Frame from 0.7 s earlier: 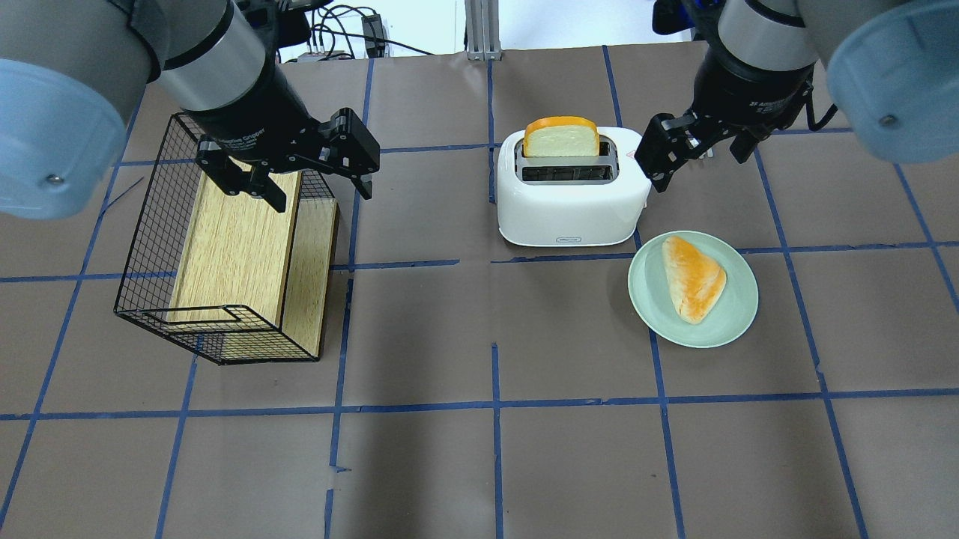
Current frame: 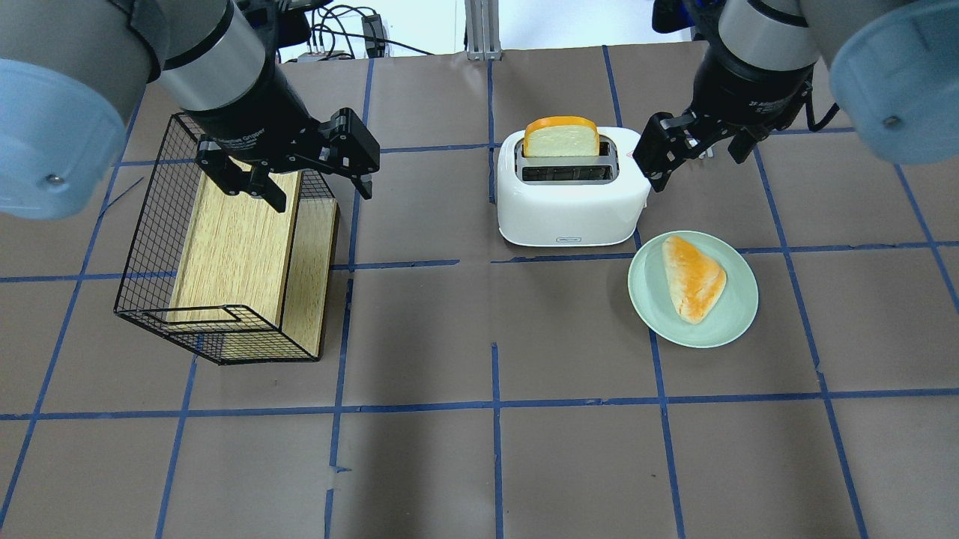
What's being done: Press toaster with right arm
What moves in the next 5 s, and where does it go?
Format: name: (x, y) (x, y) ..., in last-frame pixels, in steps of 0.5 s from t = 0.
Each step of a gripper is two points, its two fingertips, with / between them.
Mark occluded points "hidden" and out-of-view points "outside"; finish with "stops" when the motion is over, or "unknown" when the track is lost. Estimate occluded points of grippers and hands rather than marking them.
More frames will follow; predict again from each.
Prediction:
right gripper: (655, 187)/(661, 189) (658, 185)/(664, 187) (660, 183)/(666, 185) (668, 173)/(674, 176) (684, 155)/(692, 158) (686, 156)/(697, 158) (674, 162)/(687, 163) (666, 170)/(679, 170) (661, 177)/(675, 177) stops

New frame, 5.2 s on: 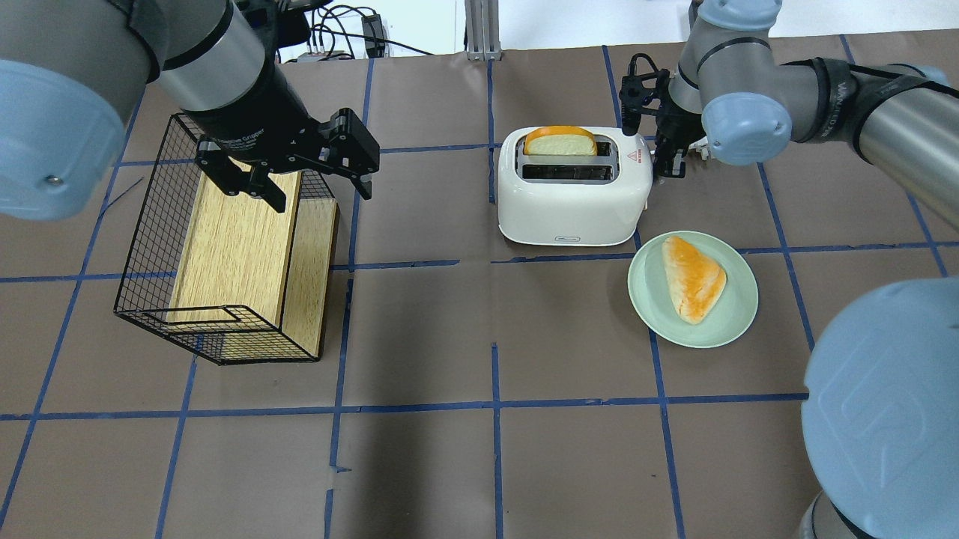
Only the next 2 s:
right gripper: (662, 175)/(674, 175) (666, 151)/(678, 151) (684, 151)/(692, 153) (678, 167)/(685, 170) (680, 176)/(686, 179)

